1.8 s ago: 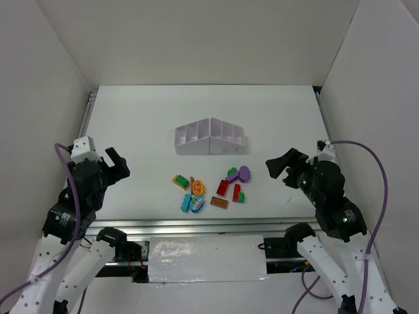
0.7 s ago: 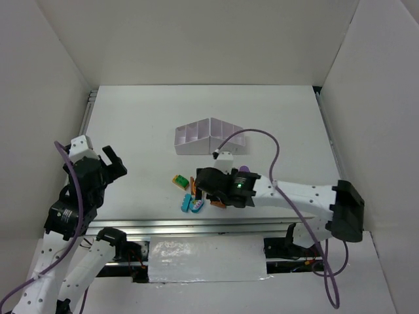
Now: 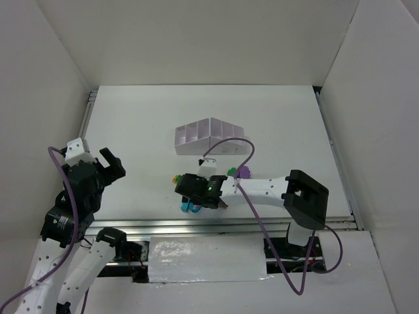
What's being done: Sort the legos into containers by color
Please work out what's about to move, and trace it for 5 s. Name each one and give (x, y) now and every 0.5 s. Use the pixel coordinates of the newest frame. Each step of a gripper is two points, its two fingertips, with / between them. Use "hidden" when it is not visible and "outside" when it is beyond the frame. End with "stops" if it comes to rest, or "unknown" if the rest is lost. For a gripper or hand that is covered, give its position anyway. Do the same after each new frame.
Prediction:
rounded teal lego with picture: (196, 204) (196, 204) (198, 206) (199, 207) (199, 207) (199, 207) (205, 194) (213, 171) (207, 161) (198, 160) (200, 161)
robot's left gripper: (93, 168)/(118, 158) (94, 168)/(118, 158) (94, 168)/(118, 158) (94, 168)/(118, 158) (94, 168)/(119, 159) (94, 168)/(119, 158) (94, 168)/(119, 158) (95, 168)/(119, 158) (166, 165)/(177, 169) (194, 167)/(201, 177) (194, 159)/(204, 168)
robot's right gripper: (188, 195)/(207, 197) (190, 197)/(208, 199) (192, 199)/(209, 201) (194, 200)/(208, 202) (196, 201)/(207, 202) (196, 201)/(207, 202) (195, 191)/(206, 192) (216, 157)/(226, 157) (204, 149)/(214, 149) (195, 148)/(206, 150) (200, 151)/(210, 152)

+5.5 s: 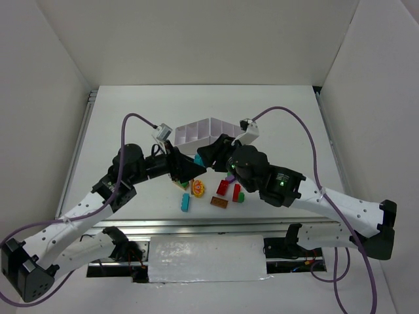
rounded teal lego with picture: (200, 160) (198, 159) (196, 156) (184, 141) (176, 122) (177, 123) (178, 127) (179, 133) (180, 139) stops
robot's left gripper: (198, 162)/(206, 168) (200, 163)/(206, 167) (198, 161)/(203, 164) (179, 145)/(187, 146) (167, 123)/(176, 122) (173, 131)/(181, 130) (173, 134)/(181, 133) (174, 135)/(182, 135) (172, 137)/(184, 135) (155, 136)/(175, 131) (167, 188)/(186, 188)
robot's right gripper: (199, 149)/(209, 150) (196, 150)/(207, 152) (193, 151)/(213, 154) (236, 139)/(253, 146) (239, 150)/(258, 155) (238, 154)/(258, 159) (236, 156)/(256, 160) (235, 156)/(256, 160) (235, 156)/(256, 160) (227, 160)/(249, 163) (220, 167)/(241, 169)

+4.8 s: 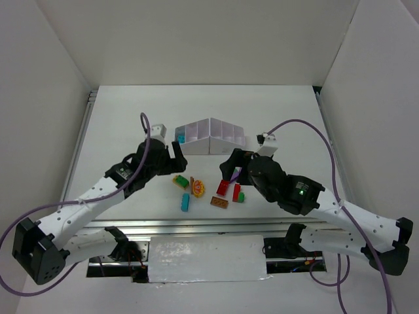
rectangular teal lego brick: (185, 203) (185, 203) (185, 203) (181, 176) (175, 131) (177, 134) (177, 137) stops
robot's left gripper: (165, 163)/(185, 161) (176, 198)/(192, 199) (181, 201)/(187, 201) (181, 171)/(188, 171) (172, 129)/(178, 128) (173, 131)/(179, 130) (173, 134)/(182, 133) (164, 136)/(184, 134) (140, 144)/(163, 141) (127, 166)/(150, 164) (124, 166)/(147, 163)
robot's right gripper: (222, 165)/(243, 167) (219, 168)/(240, 170) (219, 169)/(240, 171) (224, 166)/(245, 168) (225, 167)/(246, 168) (226, 166)/(247, 168) (226, 168)/(247, 169) (224, 168)/(246, 169) (212, 184)/(231, 180) (205, 193)/(223, 188) (192, 185)/(209, 183)

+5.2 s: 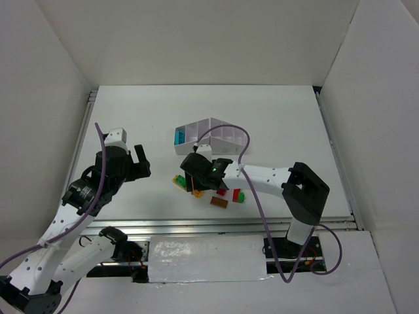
rounded yellow lego with orange pattern: (198, 188) (198, 188) (199, 188) (202, 186) hidden hidden (202, 179) (201, 179) (199, 179) (197, 187) (202, 186)
thin brown lego plate: (192, 185) (192, 185) hidden hidden hidden hidden (194, 175) hidden (190, 175) (188, 182) (188, 182)
robot's left gripper: (124, 166)/(148, 163) (125, 166)/(148, 163) (125, 166)/(149, 163) (128, 166)/(152, 163) (167, 174)/(183, 171) (185, 174)/(197, 171) (193, 171)/(198, 170) (192, 168)/(197, 168) (194, 170)/(196, 175) (193, 176)/(193, 183) (194, 175)/(194, 181)
robot's right gripper: (191, 186)/(208, 184) (190, 187)/(207, 185) (192, 190)/(205, 187) (196, 188)/(209, 186) (194, 180)/(208, 177) (192, 183)/(205, 179) (192, 180)/(206, 176) (188, 186)/(209, 179) (209, 187)/(218, 173) (199, 193)/(203, 181) (194, 190)/(196, 184)

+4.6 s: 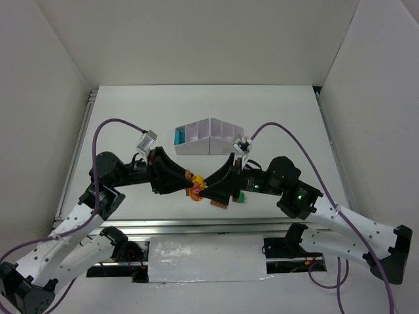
rounded yellow lego with orange pattern: (197, 188) (204, 186) (207, 174) (204, 156) hidden hidden hidden (191, 137) stops
thin brown lego plate: (188, 183) (188, 182) (180, 171) (165, 154) hidden hidden hidden (141, 170) (153, 172) (168, 176) (172, 177)
robot's left gripper: (193, 176)/(193, 183) (194, 175)/(194, 181) (191, 173)/(192, 180) (137, 154)/(147, 153) (124, 164)/(134, 162) (129, 165)/(138, 163) (131, 164)/(141, 163) (132, 164)/(141, 163) (154, 163)/(161, 165) (173, 168)/(176, 175) (177, 169)/(178, 175)
robot's right gripper: (199, 191)/(201, 182) (195, 189)/(197, 184) (208, 187)/(210, 181) (195, 141)/(203, 141) (182, 126)/(191, 126) (189, 126)/(197, 126) (189, 128)/(197, 128) (186, 130)/(199, 129) (182, 156)/(193, 147) (178, 193)/(176, 177) (170, 190)/(168, 177)

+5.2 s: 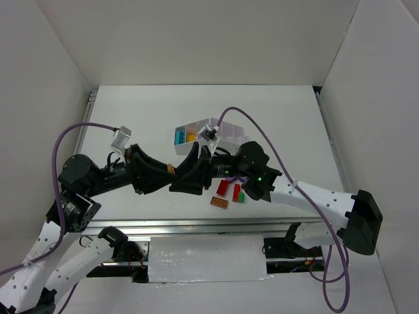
thin brown lego plate: (172, 177) (171, 171) hidden hidden hidden hidden hidden (203, 136) stops
robot's left gripper: (177, 170)/(179, 176) (165, 152)/(176, 162) (117, 152)/(141, 147) (116, 166)/(141, 161) (118, 165)/(142, 160) (120, 165)/(144, 161) stops
robot's right gripper: (169, 187)/(167, 177) (167, 183)/(166, 177) (178, 130)/(186, 130) (202, 128)/(210, 128) (203, 128)/(211, 128) (202, 129)/(210, 128) (201, 130)/(209, 130) (198, 130)/(210, 129) (205, 168)/(220, 161) (215, 209)/(229, 200) (211, 209)/(225, 199)

